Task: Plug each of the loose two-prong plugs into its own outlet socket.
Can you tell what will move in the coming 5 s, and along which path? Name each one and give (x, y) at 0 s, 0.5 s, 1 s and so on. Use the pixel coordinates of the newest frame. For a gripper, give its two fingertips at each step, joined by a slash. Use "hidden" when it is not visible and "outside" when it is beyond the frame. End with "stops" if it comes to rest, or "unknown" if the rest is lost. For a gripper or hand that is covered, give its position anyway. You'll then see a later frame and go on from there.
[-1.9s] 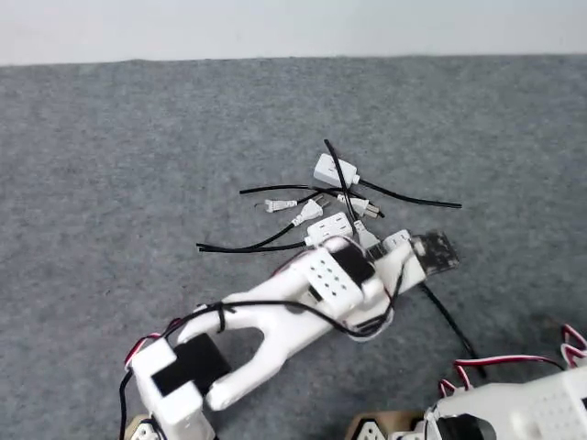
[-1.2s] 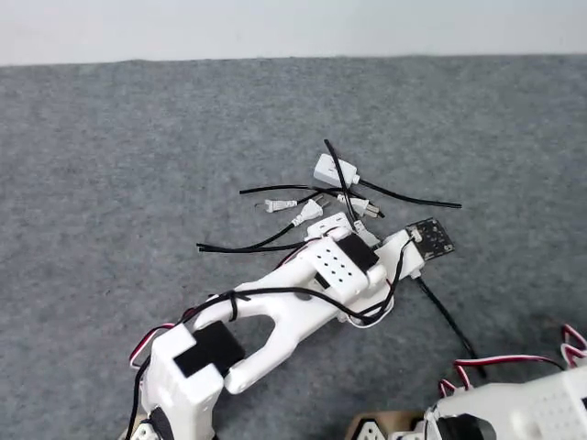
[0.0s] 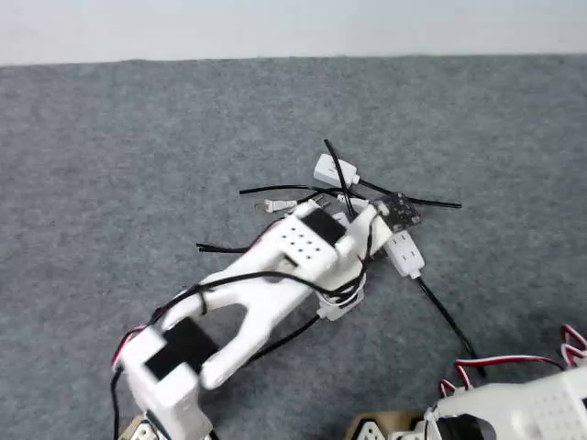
white outlet socket with black cord: (343, 302) (343, 302) (343, 302) (334, 291) (317, 279) (305, 270) (301, 268) (300, 268) (298, 269) (288, 276) (273, 286)
left gripper: (316, 263)/(339, 289) (305, 257)/(328, 281) (321, 282)/(346, 310) (322, 279)/(341, 299) (306, 267)/(326, 286) (289, 250)/(311, 269) (280, 242)/(306, 263) (285, 254)/(310, 275) (287, 257)/(310, 276) (276, 266)/(300, 280) (260, 279)/(288, 285)

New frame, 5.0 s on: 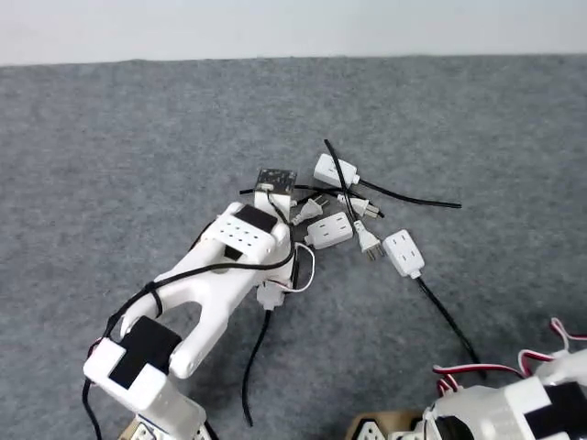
white outlet socket with black cord: (273, 286) (261, 285) (252, 289) stops
white two-prong plug with black cord: (368, 239) (368, 239) (368, 239) (368, 239) (368, 239) (368, 239) (367, 239) (364, 239) (361, 238) (362, 232) (363, 226)
white outlet socket with black cord: (329, 231) (329, 231) (329, 231) (329, 231) (329, 231) (329, 231) (325, 233) (316, 236) stops
left gripper: (260, 279)/(288, 285) (247, 278)/(276, 284) (232, 283)/(268, 287) (207, 280)/(256, 288) (124, 294)/(179, 277) (108, 292)/(156, 270) (103, 277)/(147, 263) (105, 275)/(148, 262) (110, 273)/(150, 262) (113, 271)/(146, 264) (116, 269)/(141, 267)
right gripper: outside outside outside outside (414, 235)/(449, 232) (354, 226)/(386, 219) (346, 235)/(375, 227) (344, 238)/(370, 228) (350, 233)/(366, 227) (351, 227)/(367, 221) (352, 221)/(369, 214)

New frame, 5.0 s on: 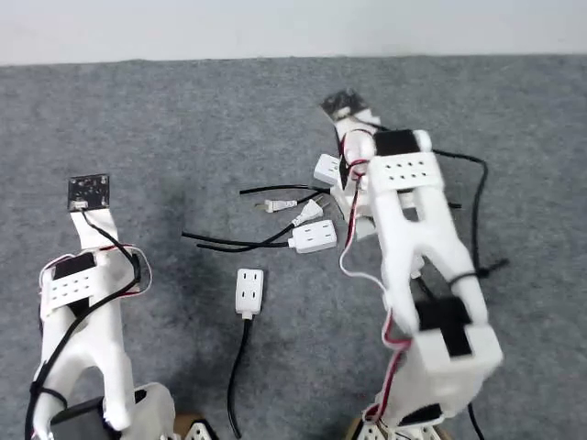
white two-prong plug with black cord: (363, 226) (300, 255) (255, 284) (241, 297) (239, 298) hidden hidden hidden hidden hidden (260, 269)
left gripper: (116, 269)/(141, 267) (140, 273)/(157, 279) (152, 277)/(165, 287) (158, 293)/(173, 306) (162, 315)/(179, 329) (158, 323)/(177, 335) (153, 319)/(172, 325) stops
right gripper: (352, 221)/(369, 214) (290, 254)/(305, 245) (245, 284)/(259, 274) (231, 297)/(244, 286) (232, 296)/(246, 286) (238, 289)/(253, 281) (244, 279)/(261, 274) (249, 272)/(267, 268) (250, 271)/(268, 268) (250, 273)/(268, 270) (250, 277)/(267, 270)

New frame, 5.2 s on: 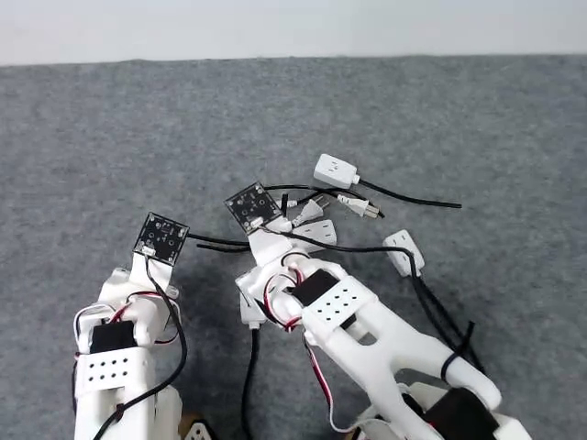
white outlet socket with black cord: (252, 302) (254, 305) (267, 300) (283, 291) hidden hidden hidden hidden hidden hidden hidden
white two-prong plug with black cord: (260, 269) (257, 272) (269, 265) (285, 252) hidden hidden hidden hidden hidden hidden hidden
left gripper: (152, 319)/(171, 324) (149, 319)/(167, 324) (143, 319)/(161, 323) (146, 317)/(167, 321) (185, 298)/(217, 302) (275, 264)/(321, 266) (349, 252)/(396, 249) (383, 252)/(427, 248) (382, 244)/(422, 246) (378, 232)/(417, 236) (368, 226)/(405, 233)
right gripper: (250, 278)/(267, 270) (238, 299)/(265, 287) (244, 309)/(279, 295) (348, 283)/(377, 277) (471, 268)/(499, 269) outside outside outside outside outside outside

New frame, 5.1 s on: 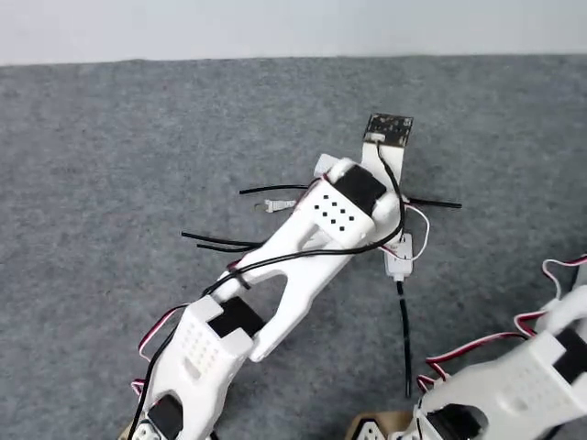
left gripper: (366, 225)/(403, 233) (372, 236)/(410, 242) (378, 248)/(417, 252) (384, 259)/(420, 264) (380, 255)/(416, 259) (383, 252)/(421, 259) (384, 248)/(420, 257) (382, 244)/(414, 253) (385, 247)/(424, 259) (384, 257)/(421, 269) (381, 257)/(410, 260)

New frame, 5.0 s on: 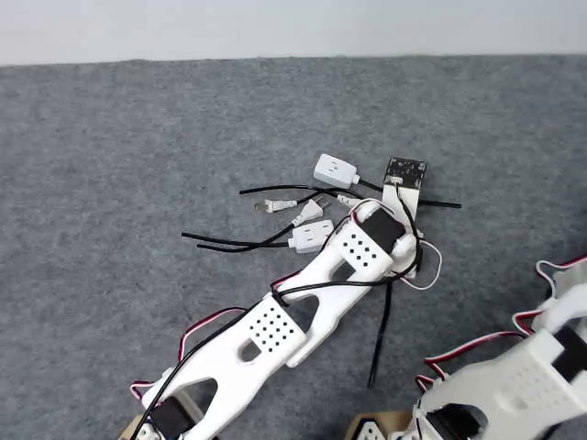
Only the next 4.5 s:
white outlet socket with black cord: (395, 255) (368, 254) (305, 280) (275, 284) (260, 285) stops
left gripper: (381, 257)/(410, 260) (355, 252)/(383, 257) (291, 276)/(319, 280) (261, 283)/(292, 286) (246, 285)/(280, 287) (231, 285)/(276, 288) (176, 288)/(227, 287) (144, 289)/(195, 284) stops
right gripper: outside outside (541, 289)/(568, 304) (493, 266)/(522, 276) (425, 249)/(457, 249) (363, 235)/(394, 225) (342, 225)/(369, 213) (341, 212)/(365, 199) (338, 212)/(360, 196) (350, 225)/(368, 205)

